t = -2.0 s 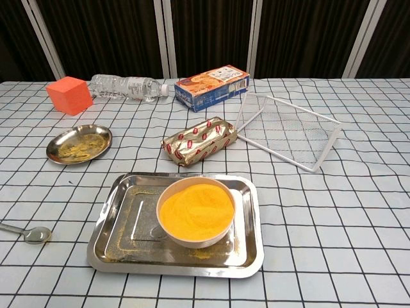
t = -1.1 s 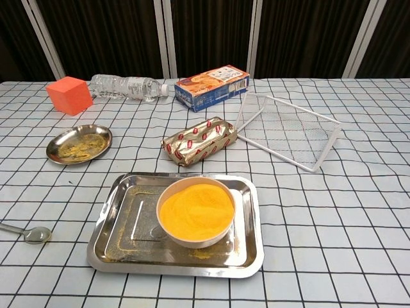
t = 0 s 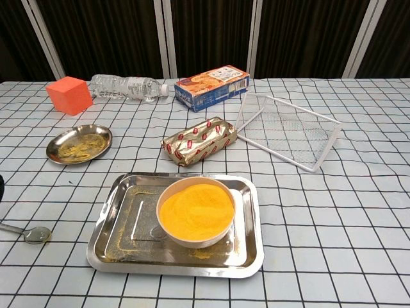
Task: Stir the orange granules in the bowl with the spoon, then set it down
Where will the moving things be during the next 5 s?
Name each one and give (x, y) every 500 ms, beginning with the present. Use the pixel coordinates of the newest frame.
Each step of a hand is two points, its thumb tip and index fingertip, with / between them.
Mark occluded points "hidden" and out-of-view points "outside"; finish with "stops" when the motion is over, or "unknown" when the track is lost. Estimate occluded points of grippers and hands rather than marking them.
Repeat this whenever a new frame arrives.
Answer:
clear plastic spoon: (26, 232) (26, 232) (26, 232) (26, 232) (28, 226) (37, 187) (75, 130) (153, 126) (189, 160) (195, 173) (196, 182)
five-fingered robot hand: (0, 221)/(0, 204) (0, 227)/(4, 211) (2, 230)/(8, 219) (4, 231)/(10, 222) (8, 225)/(14, 218) (19, 186)/(24, 178) (55, 122)/(62, 114) (136, 105)/(146, 100) (181, 139)/(192, 135) (187, 154)/(198, 149) (187, 162)/(198, 157)

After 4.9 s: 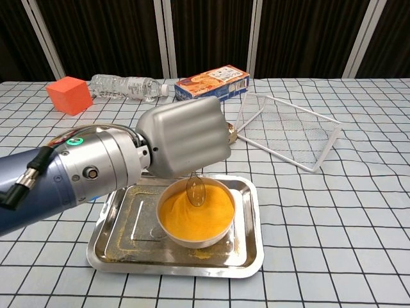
clear plastic spoon: (194, 179) (200, 191) (193, 192) (188, 193) (188, 193) (188, 193) (188, 193) (188, 193) (181, 195) (177, 198) (175, 200)
five-fingered robot hand: (186, 160)/(197, 155) (188, 167)/(201, 163) (171, 168)/(190, 161) (137, 165)/(163, 148) (51, 152)/(79, 108) (61, 149)/(100, 126) (147, 161)/(178, 144) (163, 173)/(180, 166) (145, 181)/(159, 177) (131, 189)/(147, 186) (113, 197)/(138, 180)

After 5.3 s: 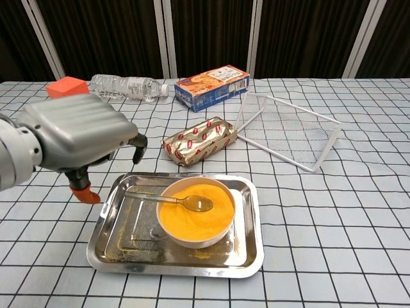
five-fingered robot hand: (98, 200)/(135, 162) (104, 201)/(121, 174) (125, 204)/(137, 185) (132, 205)/(142, 189) (138, 204)/(146, 190) (144, 201)/(150, 191) (143, 201)/(149, 191) (143, 201)/(150, 191) (145, 196)/(149, 191) (144, 186)/(148, 181) (150, 174)/(154, 170)

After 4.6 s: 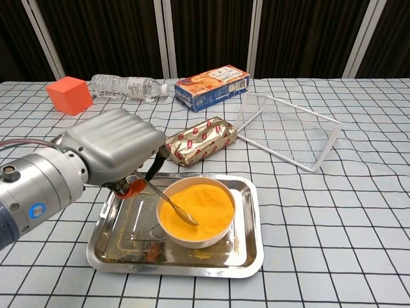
clear plastic spoon: (171, 202) (177, 196) (177, 202) (180, 205) (188, 194) (180, 200) (169, 209) (176, 199) (183, 187) (185, 180) (186, 187)
five-fingered robot hand: (144, 184)/(147, 179) (151, 172)/(155, 167) (152, 177)/(156, 172) (156, 181)/(160, 176) (162, 171)/(165, 166) (152, 175)/(156, 170) (142, 185)/(146, 180) (148, 178)/(152, 173) (154, 168)/(157, 162) (155, 161)/(158, 155) (157, 169)/(160, 163)

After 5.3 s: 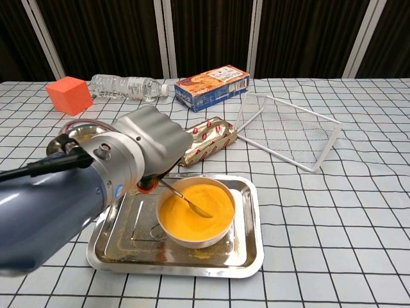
clear plastic spoon: (186, 199) (186, 180) (188, 179) (181, 187) (178, 194) (180, 203) (179, 199) (187, 185) (183, 188) (181, 201) (186, 199)
five-fingered robot hand: (156, 183)/(160, 177) (157, 161)/(160, 155) (160, 162)/(163, 157) (154, 169)/(157, 164) (150, 175)/(153, 169) (149, 184)/(153, 179) (149, 183)/(153, 177) (157, 170)/(161, 164) (152, 172)/(156, 165) (151, 184)/(155, 177) (157, 183)/(161, 176)

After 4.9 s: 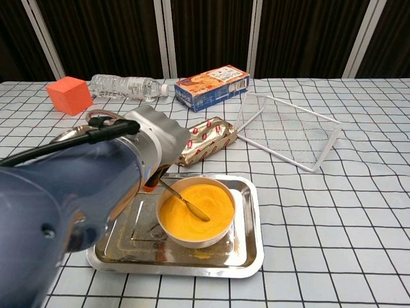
clear plastic spoon: (184, 200) (195, 192) (181, 182) (166, 182) (166, 194) (170, 195) (173, 183) (153, 131) (81, 117) (72, 135) (79, 147)
five-fingered robot hand: (154, 185)/(158, 178) (167, 175)/(171, 169) (149, 165)/(152, 159) (135, 164)/(138, 158) (133, 179)/(137, 173) (133, 184)/(138, 178) (136, 172)/(140, 166) (120, 122)/(123, 116) (53, 114)/(55, 108) (48, 136)/(49, 130) (54, 150)/(56, 144)

